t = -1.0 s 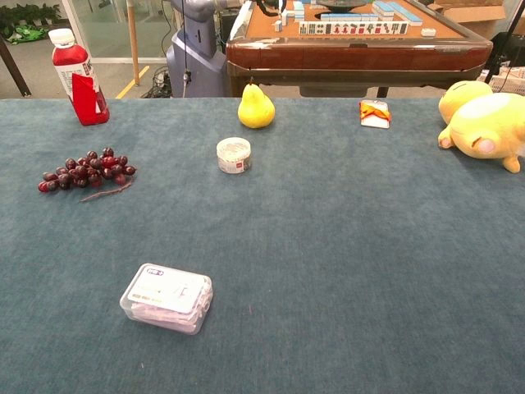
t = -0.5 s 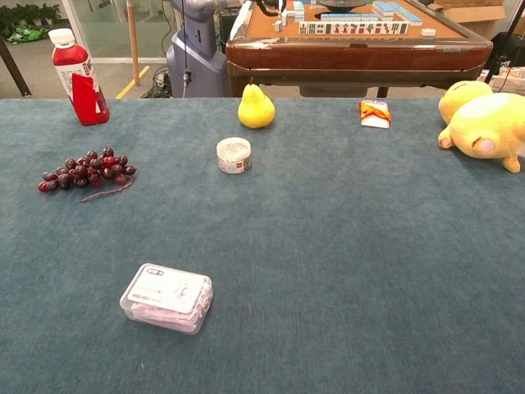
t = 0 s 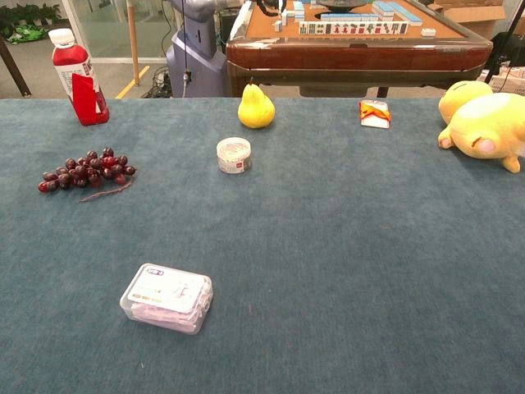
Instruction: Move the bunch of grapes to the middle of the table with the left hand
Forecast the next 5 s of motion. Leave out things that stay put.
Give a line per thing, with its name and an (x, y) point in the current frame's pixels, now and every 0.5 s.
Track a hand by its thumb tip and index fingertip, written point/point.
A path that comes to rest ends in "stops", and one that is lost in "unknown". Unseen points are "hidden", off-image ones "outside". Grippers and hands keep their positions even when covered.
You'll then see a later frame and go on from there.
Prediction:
bunch of dark red grapes: (89, 172) (89, 172) (89, 172) (89, 172) (89, 172) (92, 173) (104, 180) (120, 191) (119, 204) (114, 209) (114, 209)
left robot hand: outside (11, 108)/(54, 74) (43, 123)/(82, 99) (50, 138)/(84, 120) (52, 152)/(84, 138) (60, 169)/(93, 155) (77, 185)/(113, 169) (103, 205)/(149, 191) (114, 212)/(170, 197) (79, 179)/(132, 161) (59, 180)/(105, 163)

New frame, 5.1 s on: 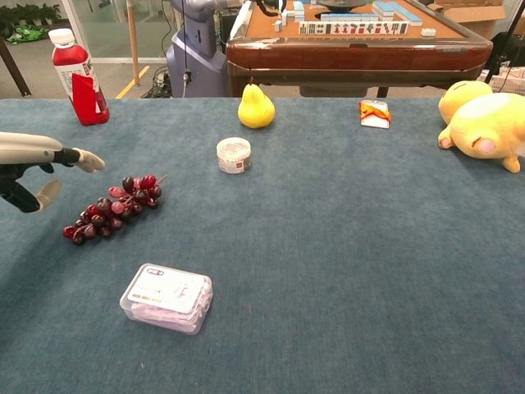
bunch of dark red grapes: (114, 209) (114, 209) (151, 211) (187, 209) (185, 209) (181, 209) (183, 209) (197, 211) stops
left robot hand: (57, 182)/(103, 166) (75, 201)/(122, 187) (120, 212)/(166, 199) (169, 207)/(214, 192) (163, 192)/(210, 174) (114, 186)/(164, 169) (120, 210)/(167, 195) (152, 231)/(200, 218) (164, 222)/(220, 205) (119, 177)/(177, 149) outside

